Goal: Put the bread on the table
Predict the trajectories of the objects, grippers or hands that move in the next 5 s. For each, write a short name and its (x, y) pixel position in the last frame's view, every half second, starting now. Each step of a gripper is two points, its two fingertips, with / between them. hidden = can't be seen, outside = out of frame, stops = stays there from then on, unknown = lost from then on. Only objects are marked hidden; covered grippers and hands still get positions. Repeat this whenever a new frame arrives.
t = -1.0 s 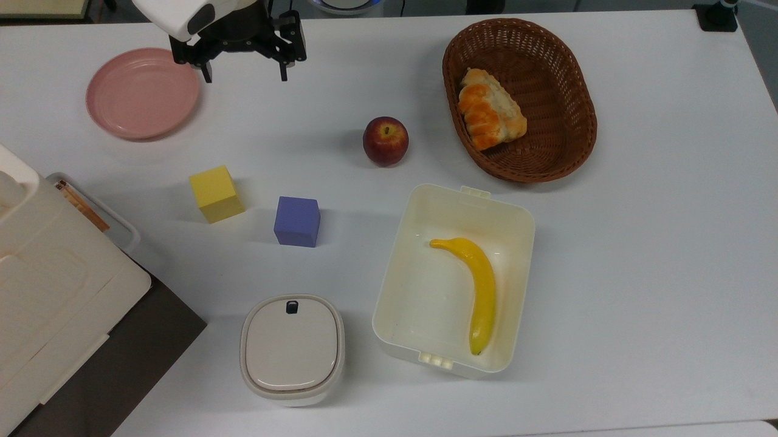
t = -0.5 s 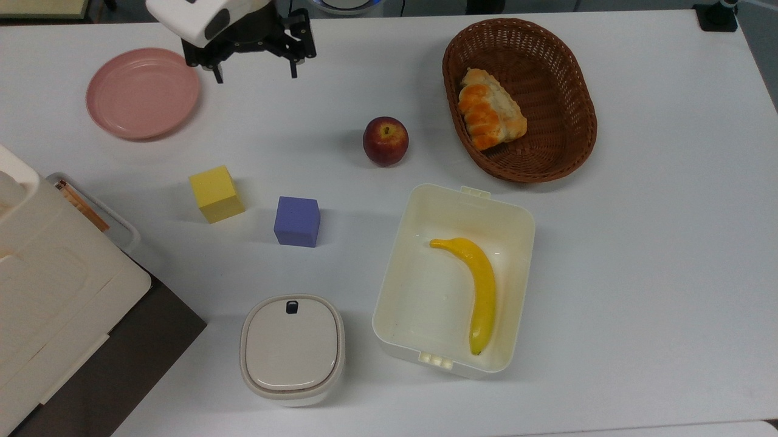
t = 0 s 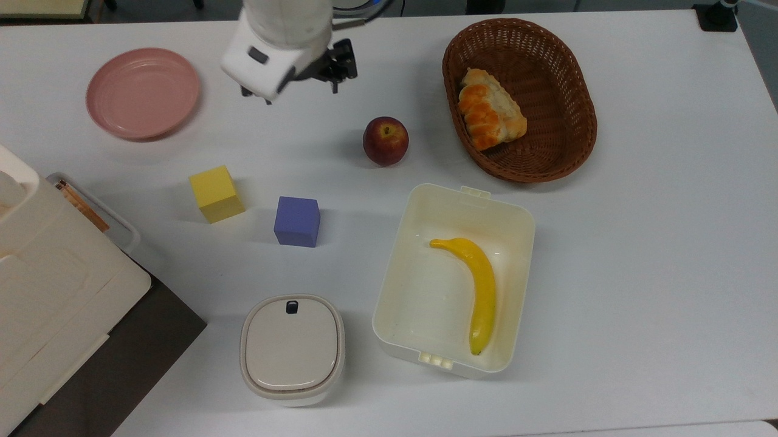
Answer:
orange glazed bread: (483, 117) (483, 117) (483, 117) (483, 117) (483, 117) (483, 117) (483, 117) (486, 119) (476, 75) (339, 75) (329, 115)
gripper: (272, 98)/(332, 88) (339, 124)/(390, 113) (367, 137)/(414, 127) (367, 142)/(407, 134) (359, 144)/(408, 134) (389, 113)/(439, 101) (461, 96)/(506, 79) (476, 97)/(484, 95) (474, 44)/(479, 42) (330, 38)/(336, 37) (232, 64)/(296, 57)

